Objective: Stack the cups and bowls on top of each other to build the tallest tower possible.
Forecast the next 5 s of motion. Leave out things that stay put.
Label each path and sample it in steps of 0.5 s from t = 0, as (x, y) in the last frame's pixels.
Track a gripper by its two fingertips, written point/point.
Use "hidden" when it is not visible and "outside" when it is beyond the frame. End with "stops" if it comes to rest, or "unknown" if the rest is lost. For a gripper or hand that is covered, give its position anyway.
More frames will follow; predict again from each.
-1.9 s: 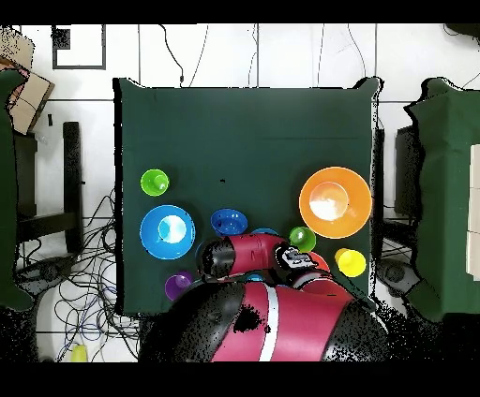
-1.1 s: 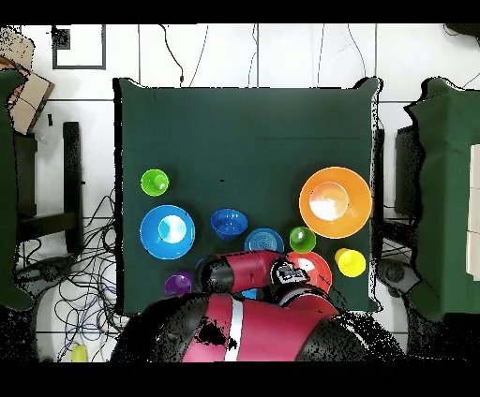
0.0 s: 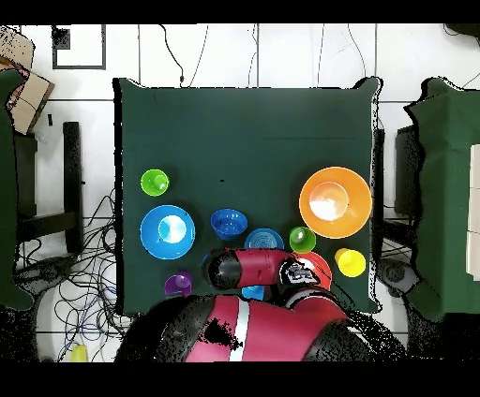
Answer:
dark blue bowl: (229, 224) (229, 224) (230, 222) (231, 216) (231, 209) (229, 207) (231, 202) (232, 190) (235, 182) (236, 178) (236, 176)
gripper: (224, 255)/(236, 259) (224, 253)/(236, 257) (224, 250)/(236, 255) (223, 231)/(235, 236) (221, 217)/(233, 223) (219, 213)/(232, 219) (223, 206)/(235, 213) (226, 187)/(239, 193) (231, 169)/(244, 176) (232, 163)/(245, 169) (232, 154)/(245, 161)

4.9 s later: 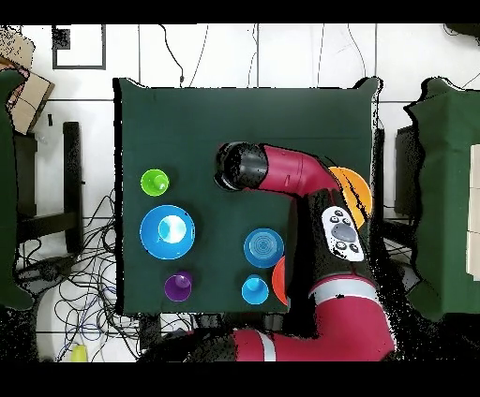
gripper: (233, 156)/(246, 164) (233, 144)/(246, 152) (235, 139)/(248, 147) (233, 148)/(246, 156) (238, 149)/(251, 158) (248, 152)/(260, 161) (251, 159)/(264, 168) (253, 162)/(266, 172) (259, 165)/(272, 174) (261, 168)/(273, 177) (261, 169)/(273, 179)

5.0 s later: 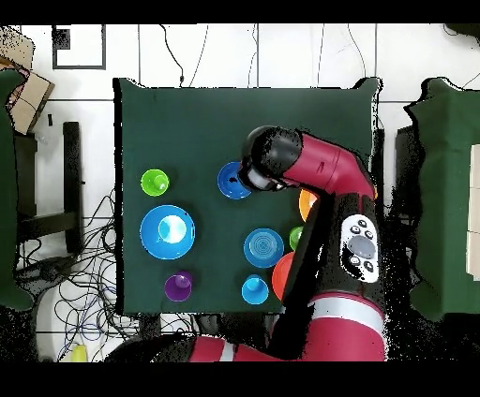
gripper: (260, 170)/(272, 180) (249, 182)/(261, 191) (237, 194)/(249, 203) (238, 207)/(249, 216) (240, 219)/(251, 229) (250, 220)/(261, 230) (255, 215)/(266, 225) (257, 214)/(267, 224) (261, 216)/(271, 226) (259, 224)/(269, 233) (258, 228)/(267, 237)

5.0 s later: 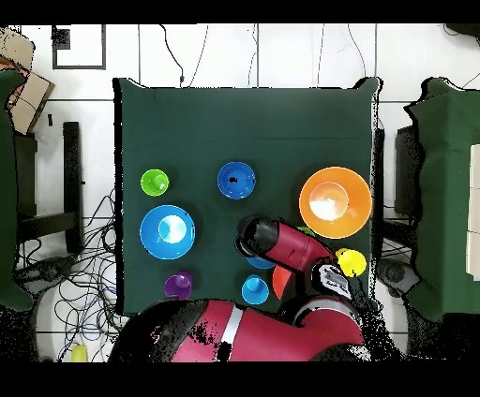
small light blue ribbed bowl: (263, 249) (263, 250) (263, 250) (263, 251) (263, 251) (264, 253) (264, 254) (263, 255) (260, 253) (259, 244) (259, 235)
gripper: (258, 228)/(267, 237) (257, 228)/(266, 238) (255, 231)/(264, 240) (252, 233)/(262, 242) (252, 233)/(262, 242) (252, 233)/(262, 242) (256, 237)/(256, 237) (254, 239)/(254, 239) (251, 239)/(251, 239) (248, 231)/(248, 231) (249, 220)/(249, 220)

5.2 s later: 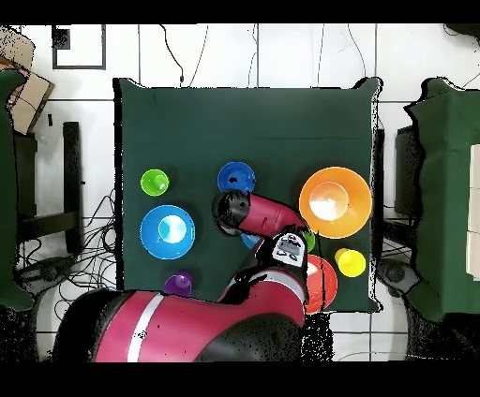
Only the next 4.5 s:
small light blue ribbed bowl: (259, 232) (255, 226) (254, 225) (253, 225) (252, 226) (251, 226) (251, 222) (246, 214) (241, 210) (239, 210)
gripper: (249, 218)/(249, 218) (243, 213)/(243, 213) (242, 209)/(242, 209) (241, 212)/(241, 212) (240, 214)/(240, 214) (240, 214)/(240, 214) (242, 210)/(242, 210) (237, 200)/(237, 200) (231, 197)/(231, 197) (228, 197)/(228, 197)

